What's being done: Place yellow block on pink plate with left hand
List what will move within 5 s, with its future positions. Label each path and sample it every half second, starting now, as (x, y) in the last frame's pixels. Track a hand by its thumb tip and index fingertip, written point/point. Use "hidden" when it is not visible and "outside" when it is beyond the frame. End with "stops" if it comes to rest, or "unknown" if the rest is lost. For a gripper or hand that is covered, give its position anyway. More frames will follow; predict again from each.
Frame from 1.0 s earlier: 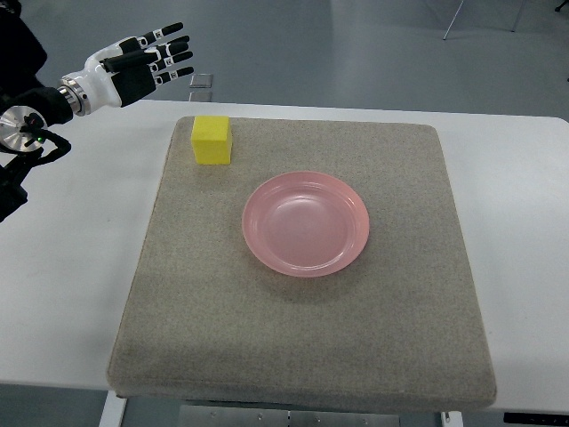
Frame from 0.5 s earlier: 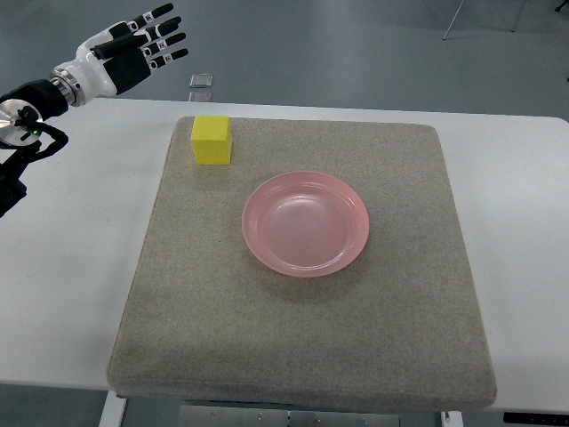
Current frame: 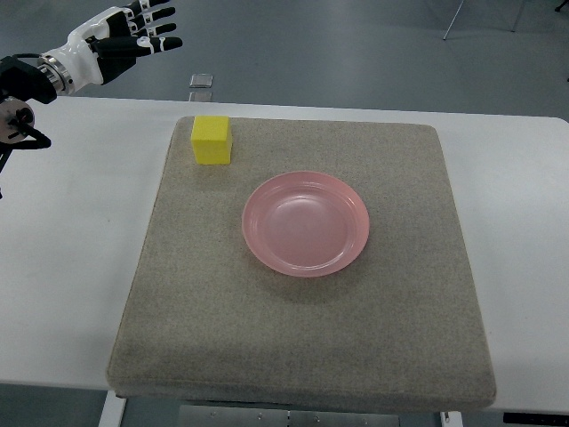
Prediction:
yellow block: (212, 140) (212, 140) (212, 140) (212, 140) (229, 150) (256, 167) (283, 198) (297, 206) (301, 211) stops
white and black robot hand: (181, 42)/(164, 0) (188, 128)/(202, 65) (205, 150)/(226, 91) (209, 162)/(226, 111) (222, 173)/(239, 122) (246, 187)/(268, 130) (272, 216)/(302, 170) (286, 224)/(317, 183) (287, 227)/(328, 186) (286, 177)/(316, 117) (269, 125)/(285, 62)

